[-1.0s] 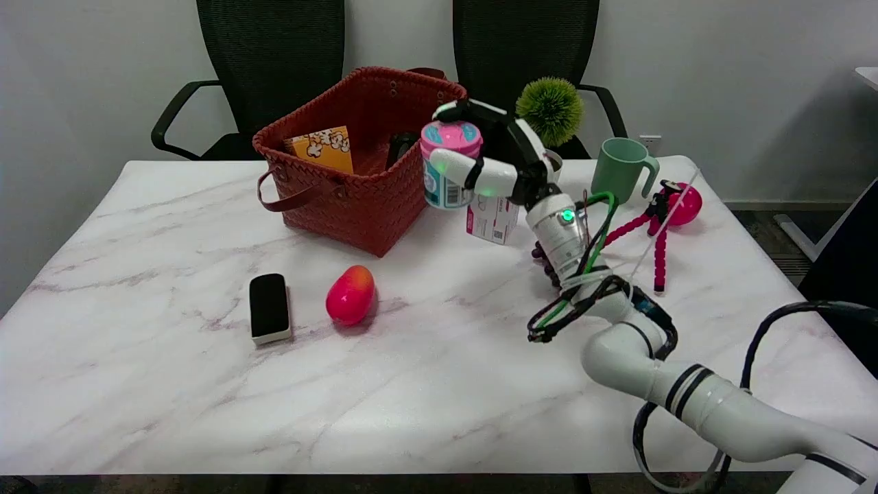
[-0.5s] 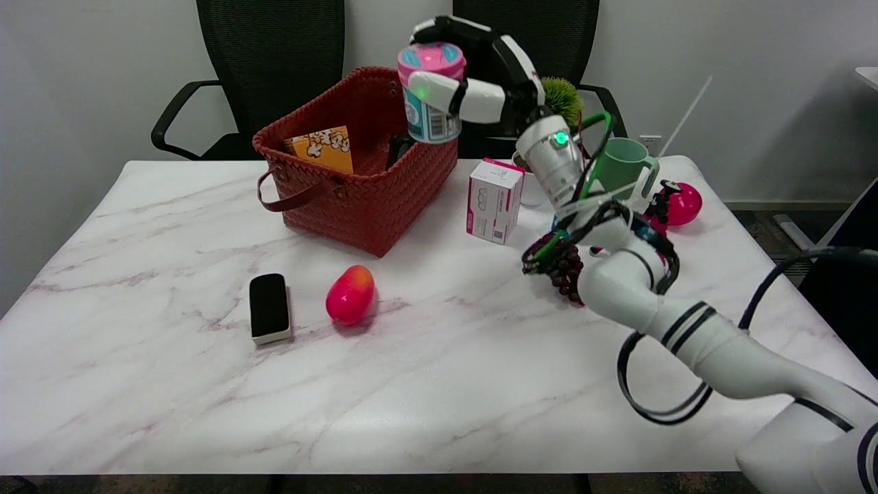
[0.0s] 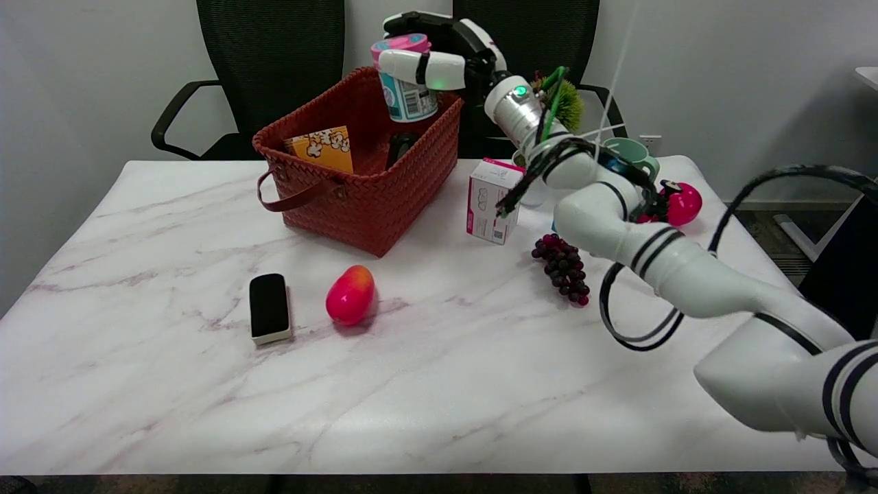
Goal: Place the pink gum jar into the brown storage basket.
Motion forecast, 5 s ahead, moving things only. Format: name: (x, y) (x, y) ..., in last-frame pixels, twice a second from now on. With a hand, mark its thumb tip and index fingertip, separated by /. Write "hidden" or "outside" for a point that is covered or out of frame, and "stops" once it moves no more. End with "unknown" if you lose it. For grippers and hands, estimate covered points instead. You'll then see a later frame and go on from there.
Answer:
pink gum jar: (406, 78) (402, 107) (408, 128) (405, 129) (391, 121) (369, 114) (358, 123) hidden hidden hidden hidden
orange snack box: (322, 159) (322, 159) (346, 155) (359, 157) stops
white and black robot hand: (381, 60)/(386, 29) (376, 88)/(383, 67) (378, 113)/(384, 94) (374, 113)/(380, 95) (359, 103)/(364, 86) (337, 97)/(342, 78) (325, 108)/(332, 88) (335, 118)/(335, 91) (339, 118)/(336, 89) (352, 93)/(340, 58) (395, 96)/(380, 56)

